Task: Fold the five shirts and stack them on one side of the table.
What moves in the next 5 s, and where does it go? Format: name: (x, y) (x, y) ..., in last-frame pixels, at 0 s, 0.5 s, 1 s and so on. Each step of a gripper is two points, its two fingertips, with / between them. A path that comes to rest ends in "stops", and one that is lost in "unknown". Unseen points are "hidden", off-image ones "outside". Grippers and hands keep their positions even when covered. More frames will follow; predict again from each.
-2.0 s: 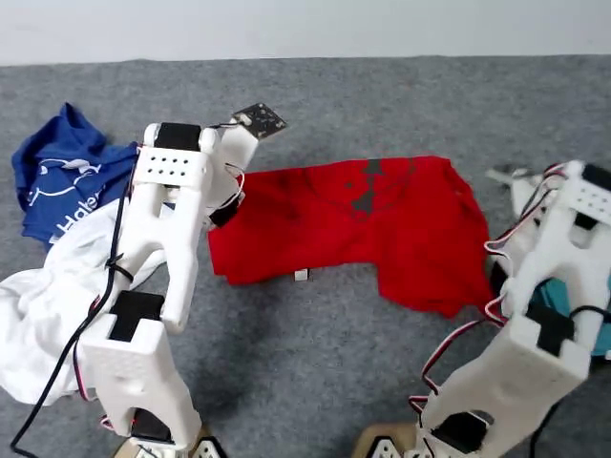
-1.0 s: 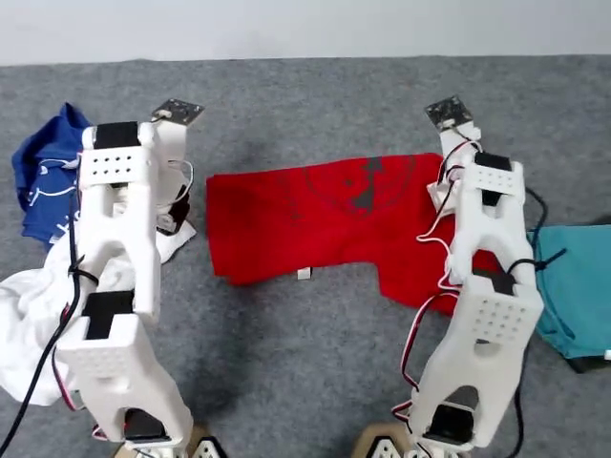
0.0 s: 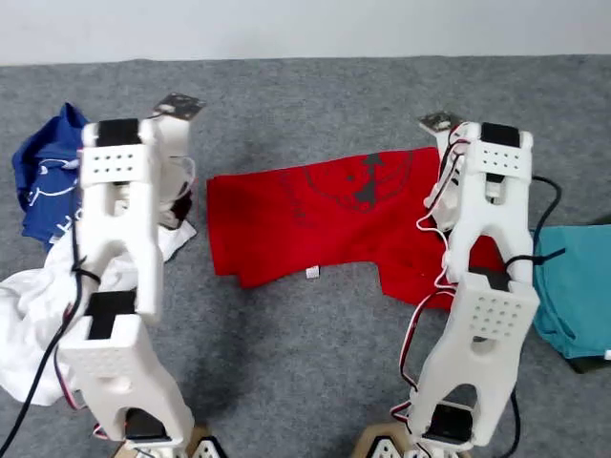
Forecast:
left gripper: (179, 223)/(171, 223) (234, 269)/(223, 261) (230, 269)/(222, 264) (211, 258)/(204, 255) (210, 241)/(199, 235) (200, 215)/(192, 212) (190, 214)/(182, 212) (185, 217)/(177, 215) stops
right gripper: (446, 231)/(453, 229) (489, 215)/(498, 215) (527, 223)/(537, 224) (535, 226)/(544, 227) (510, 216)/(520, 216) (467, 211)/(476, 211) (453, 204)/(462, 204) (439, 191)/(453, 188) (444, 195)/(454, 192) (446, 204)/(454, 202) (441, 219)/(450, 218)

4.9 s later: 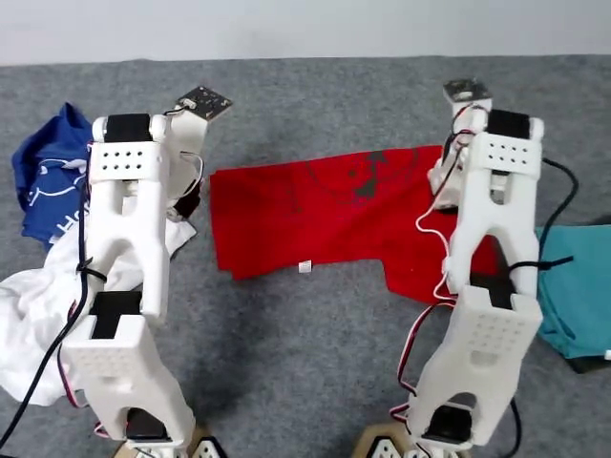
left gripper: (185, 217)/(177, 215) (186, 220)/(178, 219) (188, 232)/(180, 230) stops
right gripper: (445, 211)/(453, 210) (425, 252)/(436, 251) (402, 255)/(417, 252) (396, 258)/(411, 255) (397, 257)/(407, 255) (395, 264)/(404, 262) (402, 259)/(412, 257) (440, 208)/(454, 208) (450, 197)/(465, 197) (456, 208)/(465, 208) (464, 209)/(472, 209)

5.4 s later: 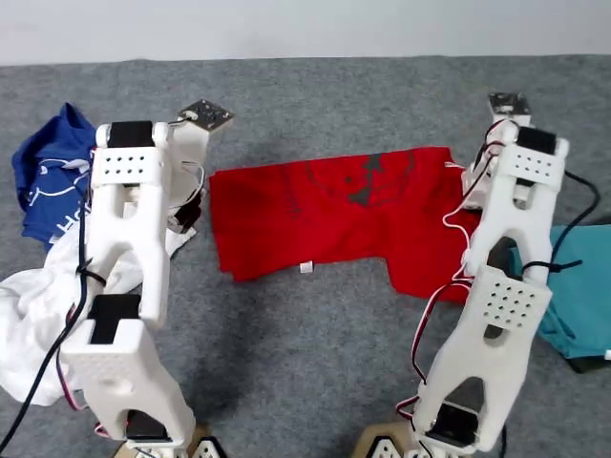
red T-shirt: (362, 219) (362, 219) (362, 219) (362, 219) (353, 222) (331, 232) (321, 238) (321, 238) (321, 238) stops
left gripper: (186, 229)/(178, 227) (210, 251)/(193, 243) (234, 273)/(209, 259) (240, 275)/(219, 261) (224, 272)/(217, 267) (202, 291)/(192, 285) (191, 286)/(173, 275) (180, 257)/(162, 249) (155, 244)/(143, 241) (136, 245)/(127, 243) (147, 245)/(138, 243)
right gripper: (470, 209)/(478, 210) (497, 230)/(506, 231) (524, 251)/(534, 253) (524, 254)/(534, 256) (525, 252)/(535, 254) (529, 249)/(538, 251) (517, 249)/(527, 251) (455, 247)/(467, 246) (383, 254)/(397, 250) (370, 268)/(381, 265) (363, 254)/(373, 251)

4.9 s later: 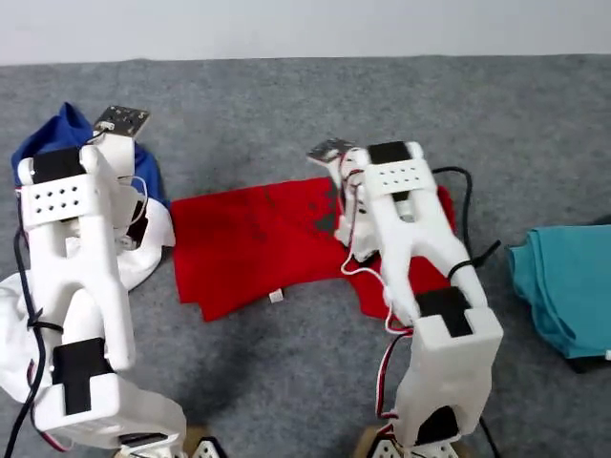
left gripper: (136, 244)/(127, 242) (190, 246)/(180, 244) (205, 248)/(197, 245) (190, 217)/(181, 214) (201, 242)/(192, 238) (193, 225)/(185, 222) (200, 216)/(188, 213) (203, 244)/(180, 235) (204, 298)/(182, 284) (194, 298)/(182, 292) (183, 296)/(175, 293)
right gripper: (361, 261)/(370, 259) (371, 222)/(383, 219) (452, 223)/(461, 220) (453, 223)/(463, 220) (453, 223)/(463, 220) (453, 223)/(463, 220) (454, 219)/(464, 216) (457, 244)/(467, 242) (475, 300)/(484, 300) (478, 311)/(488, 311) (478, 311)/(488, 311)

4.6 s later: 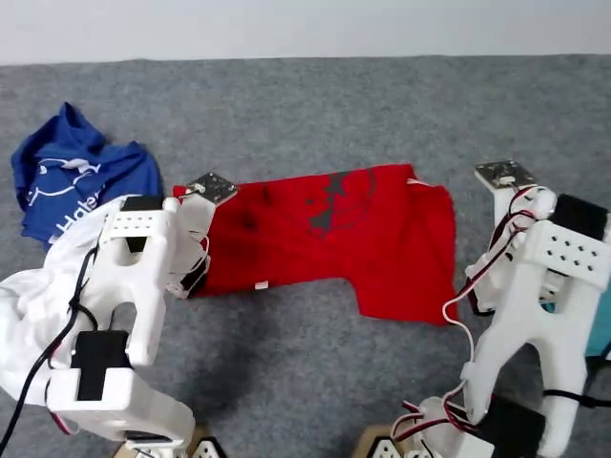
red T-shirt: (323, 239) (323, 239) (321, 241) (321, 241) (321, 241) (324, 237) (332, 226) stops
left gripper: (191, 295)/(181, 291) (180, 297)/(173, 293) (177, 305)/(165, 296) (172, 295)/(155, 283) (154, 256)/(145, 254) (153, 240)/(142, 241) stops
right gripper: (478, 311)/(488, 311) (478, 311)/(488, 311) (479, 309)/(489, 309) (471, 286)/(481, 286) (449, 239)/(462, 237) (438, 210)/(452, 207) (448, 193)/(457, 190) (426, 182)/(441, 177) (402, 190)/(417, 184) (408, 186)/(417, 183) (403, 187)/(411, 184)

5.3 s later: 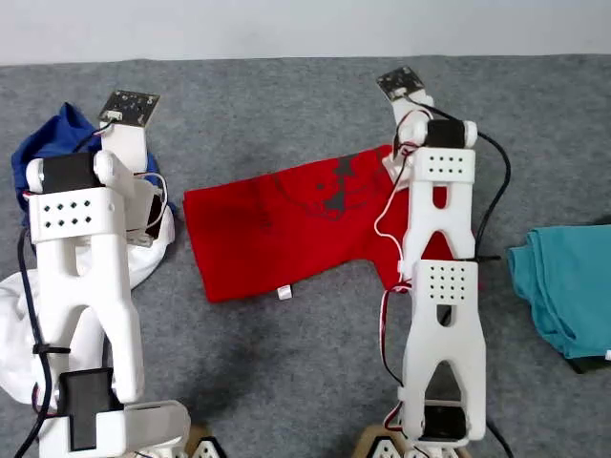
right gripper: (399, 188)/(408, 185) (356, 191)/(365, 187) (353, 193)/(362, 189) (409, 182)/(417, 179) (422, 188)/(431, 185) (419, 185)/(428, 183) (415, 182)/(426, 181) (416, 183)/(427, 182) (432, 196)/(442, 195) (444, 218)/(454, 218) (456, 241)/(465, 241)

